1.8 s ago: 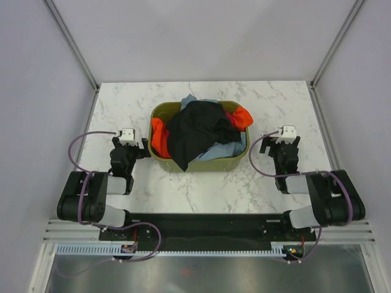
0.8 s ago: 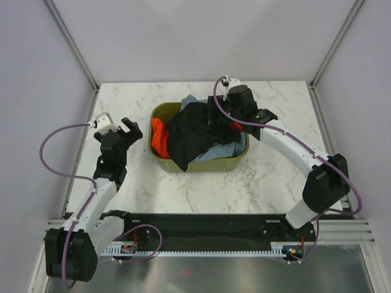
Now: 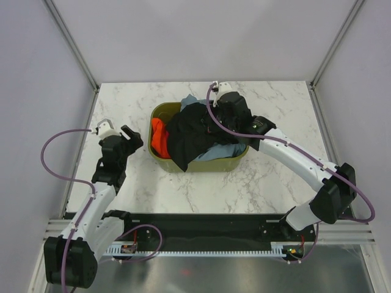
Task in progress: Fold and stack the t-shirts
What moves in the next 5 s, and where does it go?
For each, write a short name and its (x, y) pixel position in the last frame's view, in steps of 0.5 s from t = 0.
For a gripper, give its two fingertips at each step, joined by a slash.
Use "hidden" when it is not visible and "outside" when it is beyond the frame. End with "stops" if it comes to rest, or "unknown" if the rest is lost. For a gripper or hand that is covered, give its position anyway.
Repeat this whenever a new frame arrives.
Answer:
black t-shirt: (199, 131) (228, 120) (294, 133) (311, 183) (310, 184) (310, 184) (310, 184) (310, 184) (310, 184) (310, 184) (301, 181)
green bin of clothes: (199, 136) (199, 136) (199, 136) (200, 134) (164, 126) (131, 124) (116, 109) (108, 99) stops
robot's left gripper: (124, 142)/(138, 133) (126, 129)/(135, 124) (140, 119)/(150, 116) (157, 113)/(157, 113) (123, 120)/(123, 120) (85, 145)/(85, 145) (88, 129)/(88, 129) (80, 121)/(80, 121) (71, 132)/(66, 111) (93, 133)/(98, 115) (106, 142)/(116, 128)
robot's right gripper: (202, 121)/(203, 121) (249, 46)/(249, 46) (372, 78)/(372, 78) (279, 92)/(303, 100) (257, 112)/(280, 115) (245, 122)/(266, 123) (239, 137)/(259, 136) (237, 142)/(257, 140) (249, 139)/(271, 141) (267, 167)/(286, 175) (271, 171)/(271, 171)

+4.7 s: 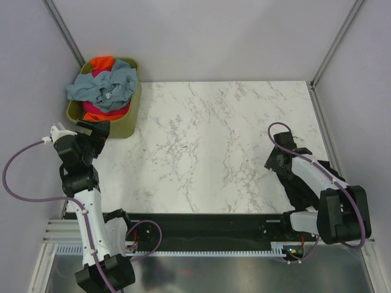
black t-shirt: (310, 184) (296, 180) (195, 157) (189, 155) (189, 155) (192, 149) (198, 140) (220, 148) (221, 148) (220, 147) (213, 144)
robot's left gripper: (99, 138)/(107, 121) (109, 148)/(120, 134) (112, 154)/(125, 141) (135, 158)/(149, 149) (140, 160)/(155, 153) (141, 161)/(156, 154) (142, 160)/(155, 154) (156, 171)/(173, 168) (172, 172)/(187, 170) (188, 159)/(188, 159) (141, 140)/(156, 133)
robot's right gripper: (269, 169)/(283, 176) (258, 166)/(258, 166) (182, 114)/(202, 117) (223, 174)/(243, 174) (243, 170)/(256, 173) (243, 169)/(243, 169) (254, 105)/(254, 105) (264, 137)/(264, 137) (274, 132)/(274, 132) (282, 130)/(282, 130) (286, 127)/(286, 127)

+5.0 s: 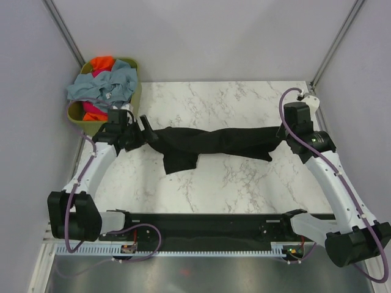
black t-shirt: (212, 143) (210, 149) (210, 149) (211, 149) (215, 143) (222, 144) (214, 166) (223, 157) (224, 156) (224, 154) (219, 147)
robot's left gripper: (141, 145)/(157, 138) (156, 172)/(170, 167) (165, 173)/(174, 170) (172, 170)/(172, 170) (156, 127)/(156, 127) (100, 116)/(100, 116) (124, 73)/(124, 73) (154, 90)/(171, 88) (160, 110)/(178, 108) (175, 131)/(191, 126) (172, 116)/(186, 110)
robot's right gripper: (285, 129)/(285, 129) (276, 138)/(276, 138) (274, 139)/(274, 139) (272, 140)/(272, 140) (278, 125)/(278, 125) (333, 120)/(333, 120) (310, 91)/(310, 91) (272, 107)/(291, 113) (261, 112)/(280, 118) (250, 115)/(267, 120) (244, 105)/(259, 110)

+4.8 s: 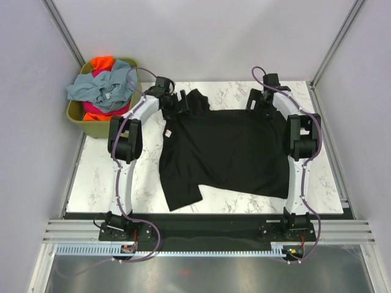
black t-shirt: (223, 151) (211, 138) (211, 138) (211, 138) (211, 138) (211, 138) (211, 137) (211, 137) (211, 137) (213, 137) (214, 134)
robot's left gripper: (177, 119)/(191, 113) (161, 115)/(175, 107) (153, 104)/(170, 97) (160, 181)/(174, 176) (160, 204)/(171, 200) (172, 197)/(176, 195) (172, 191)/(172, 191) (170, 190)/(170, 190) (172, 190)/(172, 190) (171, 188)/(171, 188) (169, 170)/(169, 170)
robot's right gripper: (247, 113)/(263, 118) (236, 97)/(250, 102) (238, 96)/(253, 100) (241, 133)/(259, 136) (245, 139)/(262, 143) (246, 143)/(264, 146) (263, 162)/(280, 172) (270, 174)/(280, 182) (276, 172)/(279, 175) (283, 170)/(283, 170) (283, 160)/(283, 160)

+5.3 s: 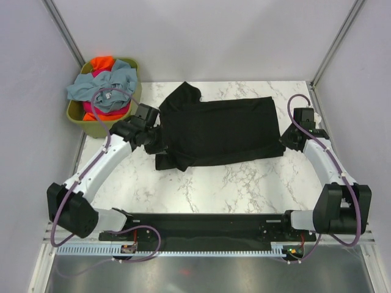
robot's left gripper: (167, 151)/(167, 151) (171, 131)/(171, 131) (169, 120)/(169, 120) (151, 118)/(167, 114) (147, 164)/(162, 157) (150, 163)/(163, 154) (153, 159)/(164, 151) (157, 150)/(157, 150) (153, 160)/(156, 158) (148, 169)/(159, 160) (157, 155)/(163, 151)
robot's right gripper: (283, 143)/(283, 143) (279, 136)/(279, 136) (277, 133)/(277, 133) (277, 119)/(292, 131) (274, 147)/(286, 157) (278, 148)/(280, 151) (277, 146)/(278, 147) (277, 146)/(277, 146) (283, 159)/(283, 159) (284, 150)/(298, 164) (204, 128)/(215, 128)

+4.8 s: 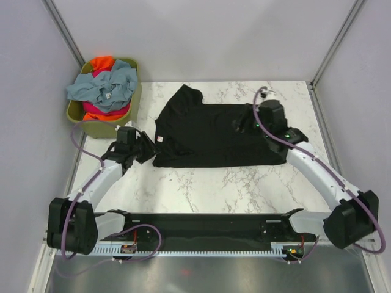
black t-shirt: (217, 132) (217, 132) (217, 132) (217, 132) (217, 132) (217, 132) (216, 132) (215, 133) (213, 133) (212, 138) (215, 142)
robot's left gripper: (153, 154)/(160, 149) (159, 162)/(162, 160) (159, 162)/(162, 160) (158, 161)/(161, 159) (158, 161)/(161, 159) (158, 161)/(161, 159) (157, 161)/(161, 159) (149, 155)/(160, 148) (160, 158)/(172, 152) (162, 171)/(173, 166) (159, 144)/(175, 139)
robot's right gripper: (233, 123)/(246, 126) (174, 148)/(184, 146) (172, 152)/(182, 148) (177, 153)/(185, 148) (182, 152)/(182, 152) (188, 143)/(188, 143) (191, 132)/(208, 130) (239, 124)/(258, 127) (249, 153)/(266, 158) (252, 155)/(268, 163) (259, 142)/(277, 151)

